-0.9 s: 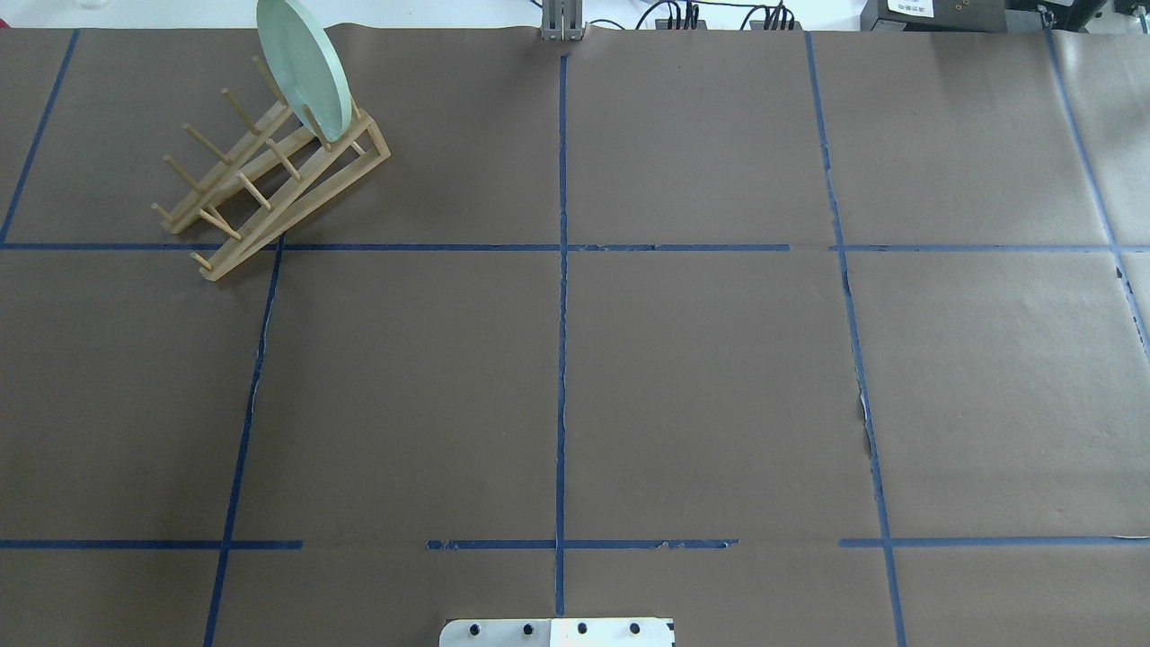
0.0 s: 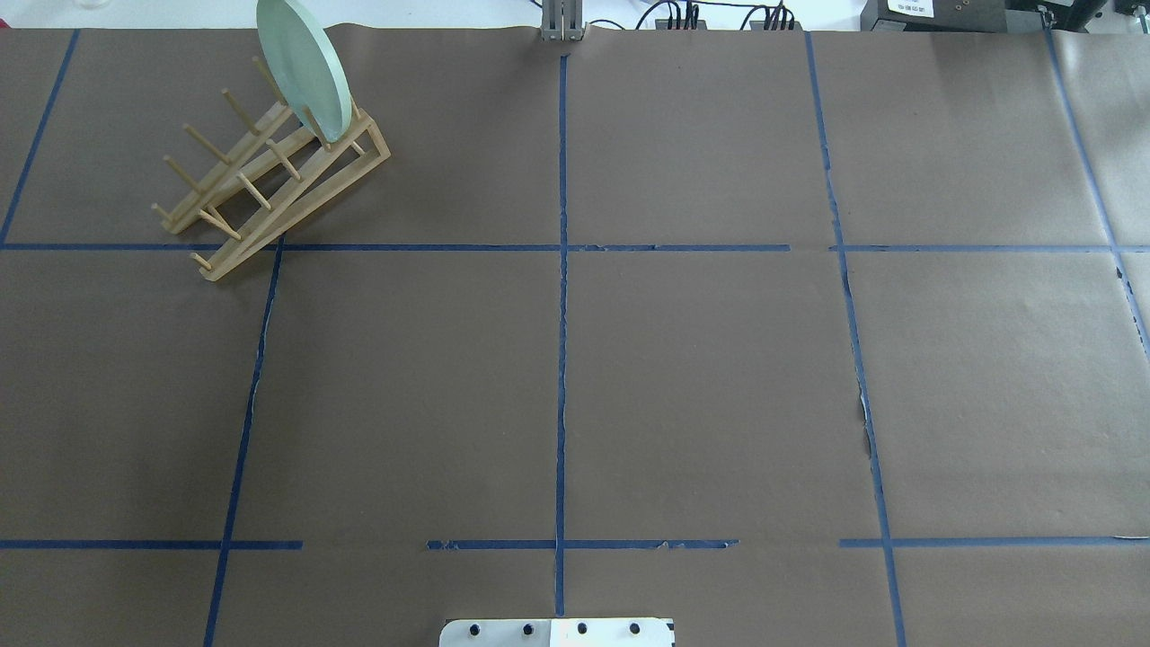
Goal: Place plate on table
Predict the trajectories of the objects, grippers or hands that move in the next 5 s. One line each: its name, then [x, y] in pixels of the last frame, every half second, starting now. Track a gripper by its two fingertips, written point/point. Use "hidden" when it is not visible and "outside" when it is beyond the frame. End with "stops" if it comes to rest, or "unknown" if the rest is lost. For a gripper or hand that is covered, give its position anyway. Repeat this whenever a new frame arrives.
pale green plate: [304, 67] [304, 67] [304, 67] [304, 67] [304, 67] [304, 67] [304, 67] [305, 65] [321, 71] [344, 79] [359, 92]
black robot gripper: outside outside [115, 21]/[61, 58] [202, 36]/[159, 64] [274, 49]/[240, 70] [292, 54]/[259, 75] [296, 38]/[265, 59] [294, 12]/[266, 34] [313, 2]/[286, 19] [341, 1]/[314, 11] [368, 7]/[336, 16]

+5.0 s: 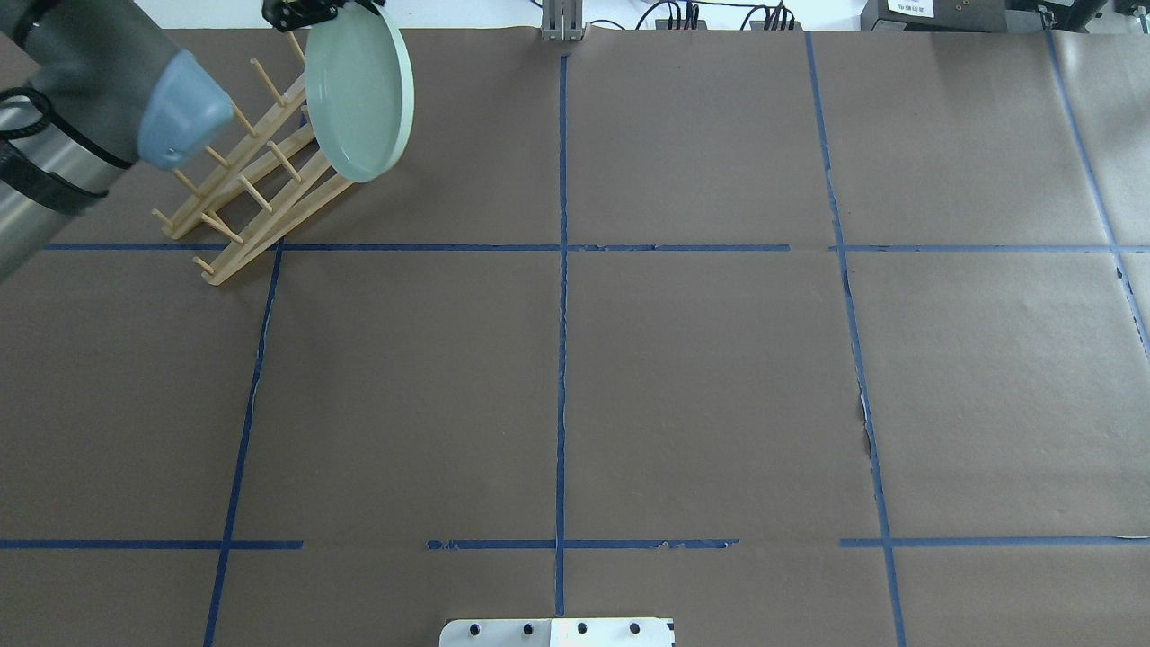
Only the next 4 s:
pale green plate: [359, 92] [411, 250] [398, 333] [394, 352] [392, 359] stops
black robot gripper: [368, 7]/[336, 16] [458, 197]/[434, 196] [462, 292]/[450, 284] [378, 261]/[370, 247] [277, 208]/[273, 189] [177, 155]/[177, 130] outside outside outside

